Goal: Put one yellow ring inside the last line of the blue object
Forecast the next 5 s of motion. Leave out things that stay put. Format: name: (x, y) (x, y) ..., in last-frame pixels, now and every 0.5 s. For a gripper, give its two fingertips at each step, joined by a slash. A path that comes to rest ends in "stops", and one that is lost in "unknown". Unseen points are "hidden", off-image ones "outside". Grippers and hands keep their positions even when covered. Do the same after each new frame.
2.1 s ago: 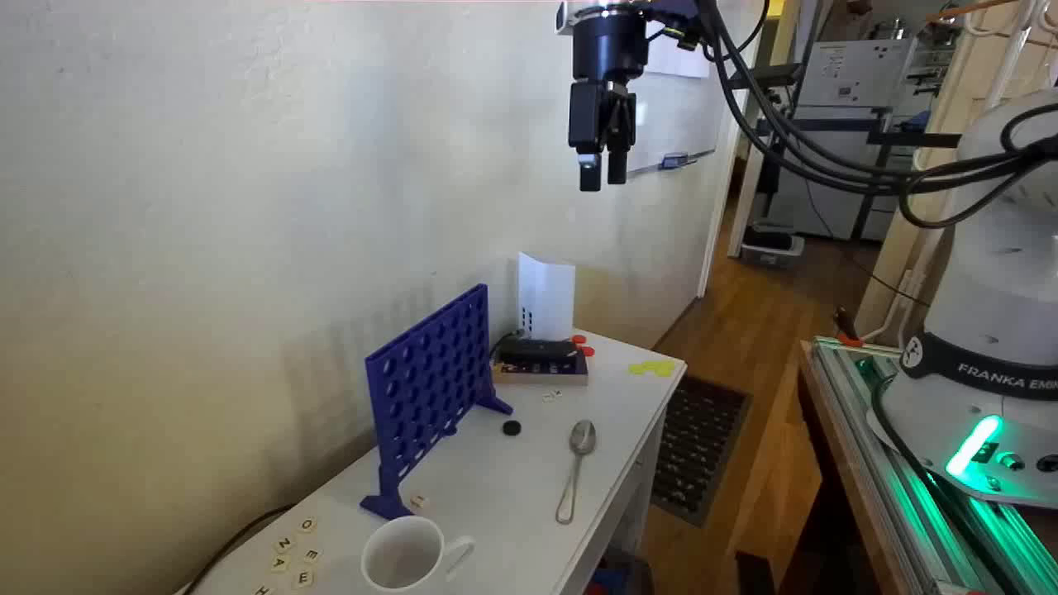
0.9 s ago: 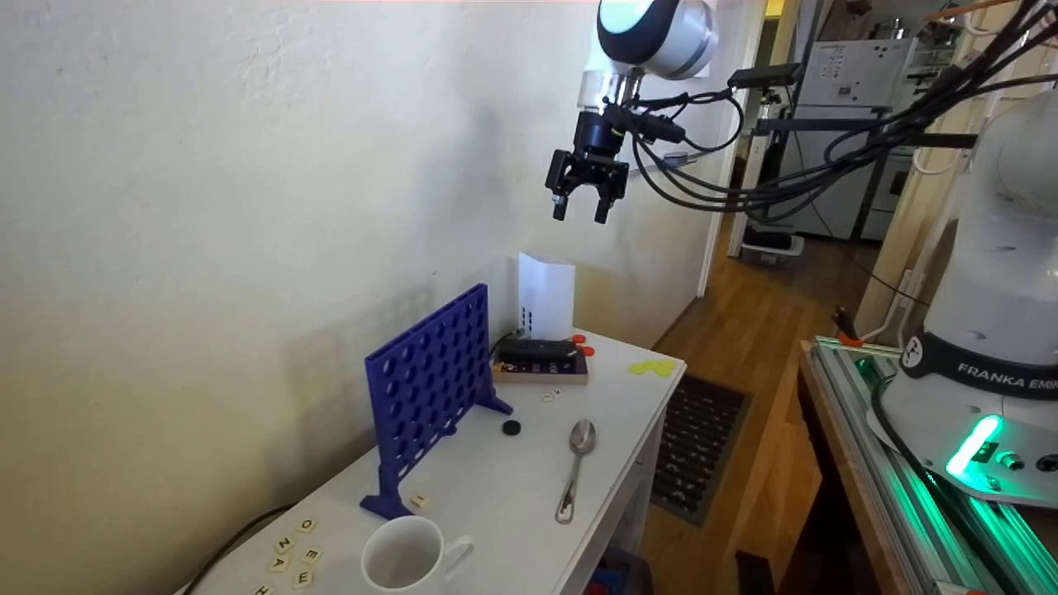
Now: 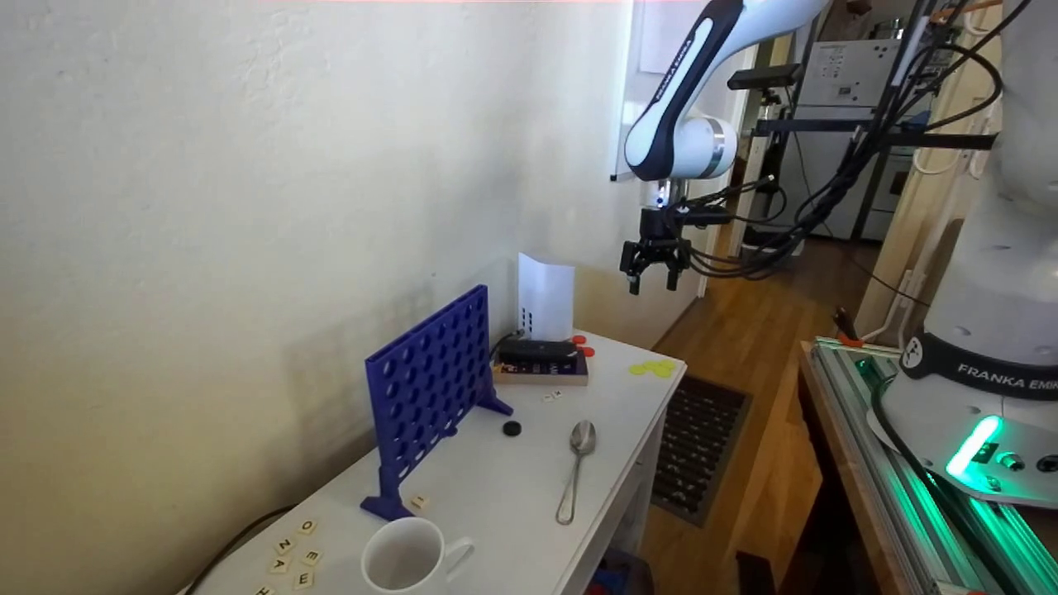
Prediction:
gripper: (670, 289)/(636, 293) (674, 296)/(643, 304) (688, 321)/(672, 334) (680, 332)/(670, 346) (654, 350)/(652, 368) (648, 354)/(648, 370) (646, 353)/(646, 370) (636, 347)/(637, 365) stops

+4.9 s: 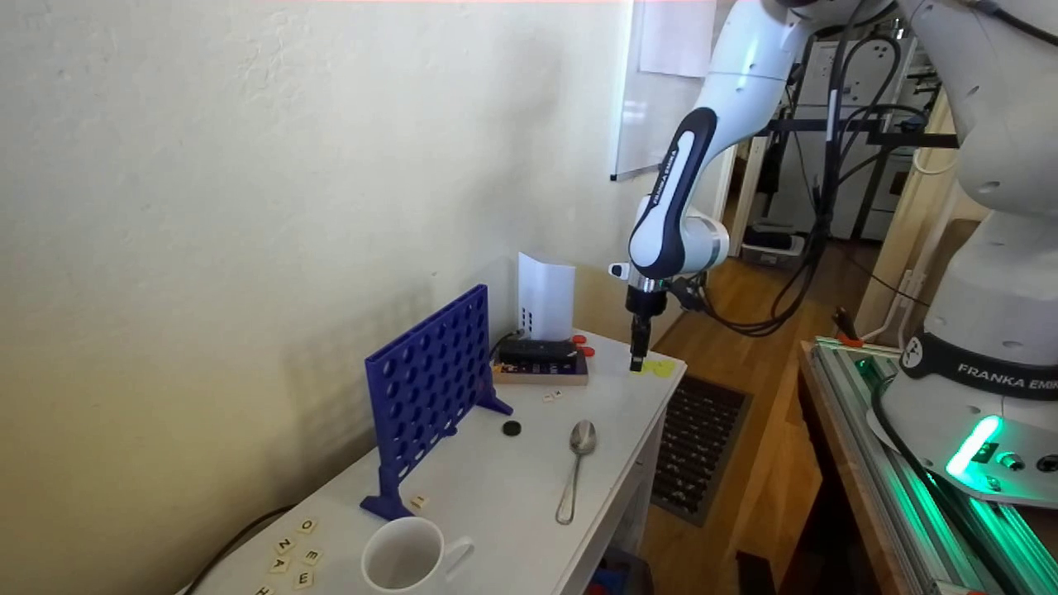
yellow ring: (636, 369) (636, 369) (636, 369) (636, 369) (632, 368) (616, 358) (572, 321) (542, 293) (532, 273) (522, 252) (517, 242)
gripper: (635, 354)/(636, 370) (637, 358)/(638, 375) (635, 362)/(635, 378) (632, 365)/(632, 373) (626, 361)/(627, 368) (613, 359)/(612, 362) (567, 322)/(565, 322) (536, 289)/(533, 286) (539, 278)/(538, 274) (524, 264)/(524, 262) (515, 223)/(514, 224)

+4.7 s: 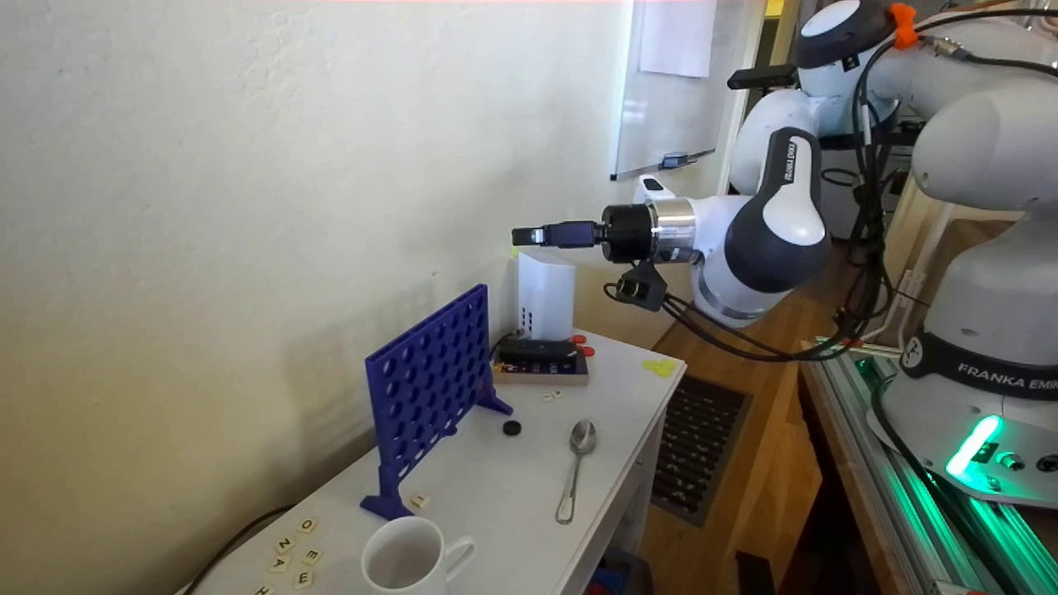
yellow ring: (517, 243) (517, 241) (516, 238) (509, 222) (500, 227) (488, 253) (474, 259) (471, 258) (483, 258) (488, 269) (485, 276)
gripper: (513, 239)/(514, 239) (516, 228)/(515, 231) (515, 229)/(513, 233) (510, 216)/(507, 220) (500, 212)/(496, 217) (487, 243)/(485, 252) (472, 243)/(468, 253) (471, 246)/(466, 255) (483, 242)/(477, 250) (492, 256)/(487, 265) (480, 260)/(476, 267)

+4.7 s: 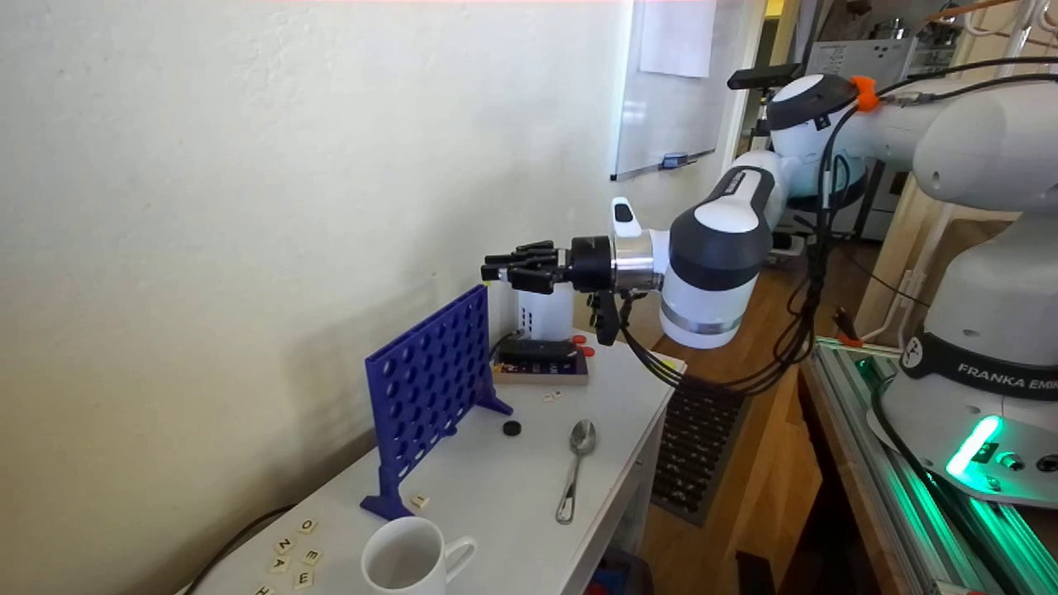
yellow ring: (488, 278) (483, 275) (478, 273) (473, 273) (472, 275) (473, 279) (473, 282) (473, 286) (475, 307) (481, 374) (481, 374)
gripper: (487, 265)/(484, 273) (476, 250)/(471, 257) (477, 261)/(473, 268) (473, 259)/(469, 266) (472, 261)/(467, 268) (474, 266)/(469, 274) (475, 271)/(470, 278) (473, 273)/(469, 281) (480, 269)/(470, 286) (482, 259)/(470, 278) (479, 154)/(472, 169)

